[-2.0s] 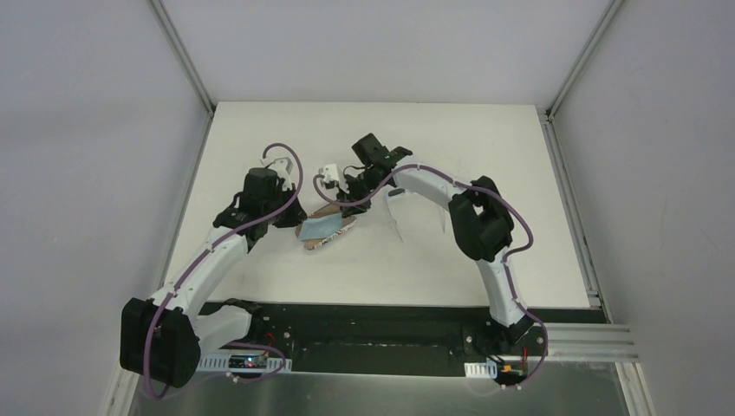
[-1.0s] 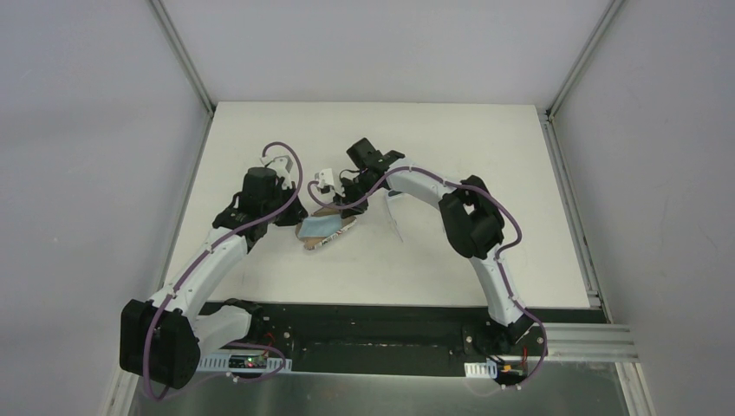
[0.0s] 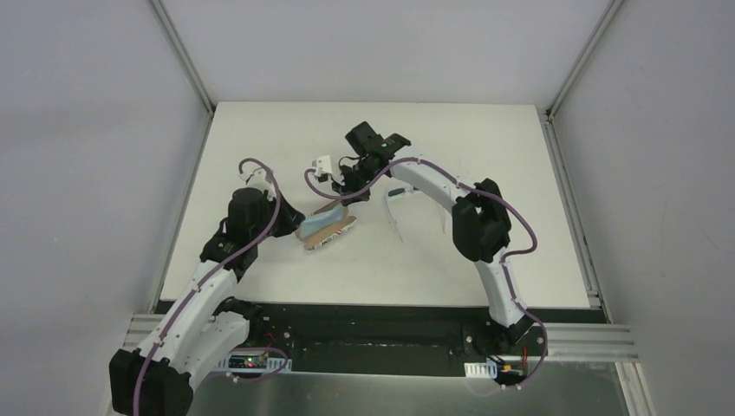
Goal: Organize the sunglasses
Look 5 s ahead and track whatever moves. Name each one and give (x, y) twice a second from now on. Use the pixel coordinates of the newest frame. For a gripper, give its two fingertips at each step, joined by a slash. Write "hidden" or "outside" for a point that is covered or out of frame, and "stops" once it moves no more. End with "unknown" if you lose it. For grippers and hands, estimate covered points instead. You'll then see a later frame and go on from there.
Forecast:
light blue cloth: (322, 221) (330, 229) stops
robot's left gripper: (303, 214)/(303, 214) (307, 220)/(308, 220) (316, 233)/(316, 232) (305, 235)/(305, 234) stops
robot's right gripper: (344, 204)/(344, 204) (350, 208)/(350, 208) (355, 217)/(355, 217) (351, 215)/(351, 215) (348, 210)/(348, 209) (347, 212)/(347, 212) stops

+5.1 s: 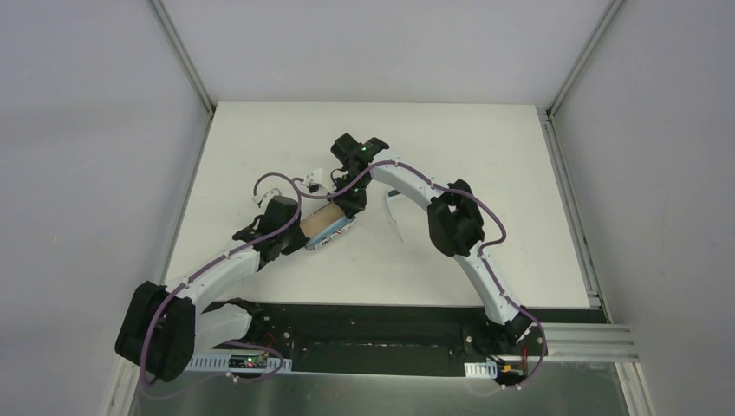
white-framed sunglasses: (413, 201) (413, 201) (413, 201) (413, 201) (413, 201) (413, 201) (413, 201) (412, 202) (416, 207) (412, 221) (407, 233)
robot's left gripper: (305, 240)/(305, 239) (305, 240)/(305, 239) (303, 235)/(307, 233) (311, 225)/(317, 223) (338, 203)/(348, 203) (346, 204)/(355, 205) (343, 207)/(352, 208) (345, 195)/(358, 197) (345, 199)/(361, 200) (381, 206)/(395, 207) (395, 212)/(407, 211)
robot's right gripper: (349, 217)/(349, 217) (349, 217)/(349, 217) (348, 218)/(348, 215) (352, 206)/(353, 199) (427, 168)/(440, 158) (431, 188)/(442, 182) (434, 192)/(441, 189) (434, 197)/(437, 195) (434, 194)/(434, 193) (426, 198)/(426, 198) (418, 207)/(418, 207)

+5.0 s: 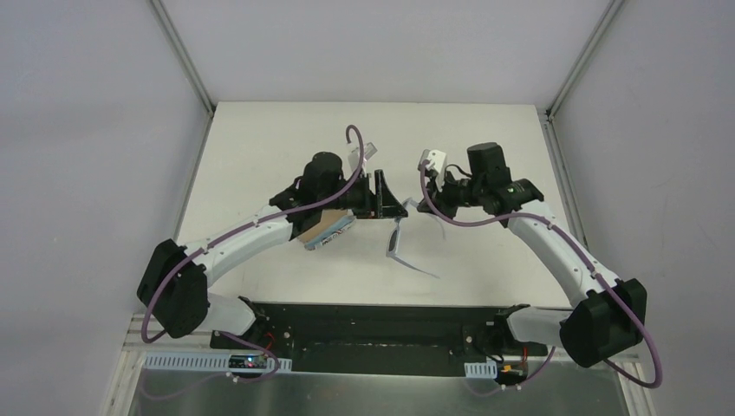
white-framed sunglasses: (407, 233) (406, 235) (402, 236) (396, 237) (392, 234) (392, 233) (391, 230) (390, 225) (385, 228) (380, 223) (381, 216)
robot's left gripper: (395, 212)/(408, 212) (400, 217)/(408, 215) (392, 222)/(400, 219) (388, 220)/(395, 219) (384, 215)/(392, 212) (383, 216)/(390, 212) (384, 210)/(390, 207) (384, 206)/(390, 201) (380, 211)/(386, 207) (371, 204)/(376, 198) (372, 201)/(377, 195)
robot's right gripper: (418, 208)/(418, 208) (416, 210)/(416, 210) (417, 212)/(422, 198) (423, 206)/(425, 203) (400, 224)/(402, 219) (397, 215)/(398, 210) (402, 219)/(403, 218) (390, 222)/(391, 220) (406, 215)/(408, 210) (425, 254)/(425, 253) (420, 243)/(420, 243)

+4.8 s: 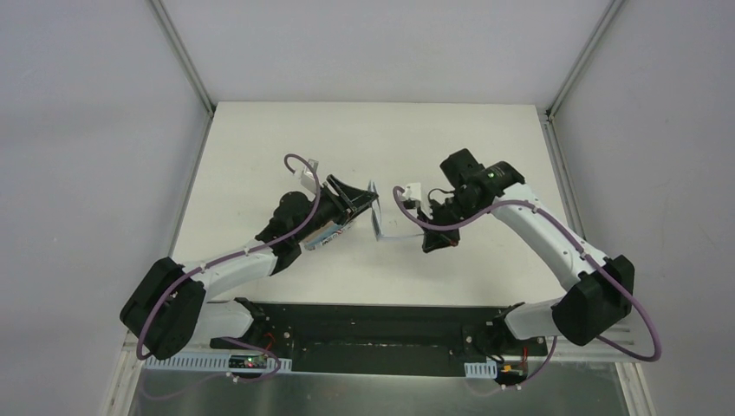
white-framed sunglasses: (380, 216) (381, 216) (382, 215) (381, 215) (377, 217) (374, 189) hidden (382, 187) (394, 190) (416, 214) (403, 231)
robot's left gripper: (371, 200)/(376, 194) (373, 203)/(378, 197) (376, 204)/(380, 198) (378, 205)/(382, 199) (373, 207)/(378, 199) (364, 185)/(370, 174) (366, 176)/(370, 163) (370, 179)/(372, 166) (385, 170)/(392, 158) (405, 209)/(419, 204) (393, 225)/(406, 220)
robot's right gripper: (425, 250)/(425, 250) (412, 229)/(412, 228) (393, 217)/(393, 216) (388, 216)/(388, 215) (410, 202)/(415, 194) (417, 182)/(432, 148) (380, 202)/(382, 164) (393, 210)/(390, 173) (435, 177)/(450, 143) (475, 175)/(501, 156) (462, 199)/(484, 184)

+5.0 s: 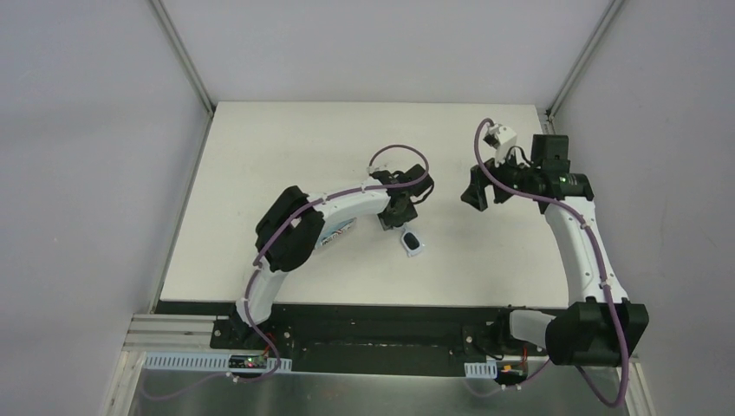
robot's left gripper: (393, 225)/(406, 220) (395, 224)/(408, 219) (401, 212)/(415, 205) (396, 222)/(412, 215) (348, 183)/(380, 169) (353, 194)/(379, 195) (358, 199)/(383, 202) (328, 151)/(356, 155) (391, 202)/(406, 214) (374, 191)/(392, 196) (367, 186)/(386, 188)
robot's right gripper: (463, 197)/(485, 181) (459, 213)/(483, 196) (455, 223)/(476, 204) (450, 227)/(469, 208) (435, 229)/(447, 217) (425, 231)/(434, 222) (418, 243)/(426, 233) (426, 235)/(434, 220) (448, 237)/(454, 224) (422, 248)/(424, 240) (418, 243)/(420, 237)

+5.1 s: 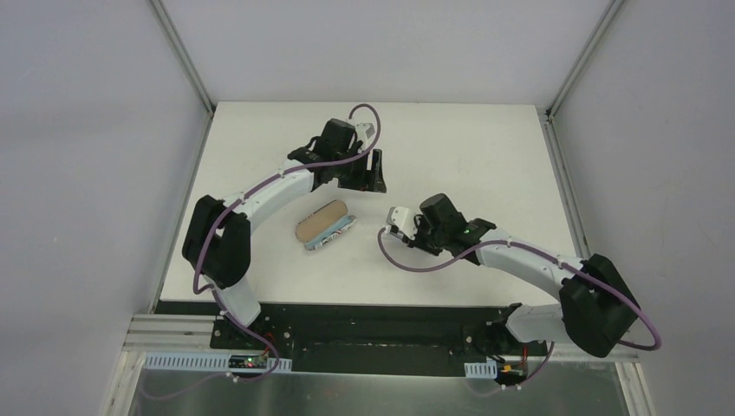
white-framed sunglasses: (409, 238) (408, 238) (404, 236) (399, 229) (402, 222) (406, 227) (407, 231) (406, 232) stops
robot's left gripper: (367, 186)/(386, 188) (367, 189)/(387, 191) (371, 191)/(390, 192) (383, 205)/(400, 200) (382, 219)/(393, 213) (391, 215)/(402, 213) (391, 226)/(404, 228) (391, 230)/(403, 233) (392, 235)/(403, 238) stops
robot's right gripper: (419, 243)/(421, 237) (419, 246)/(421, 239) (421, 239)/(421, 239) (413, 225)/(413, 225) (428, 220)/(428, 219) (424, 222)/(424, 221) (424, 224)/(423, 224) (423, 225)/(423, 225) stops

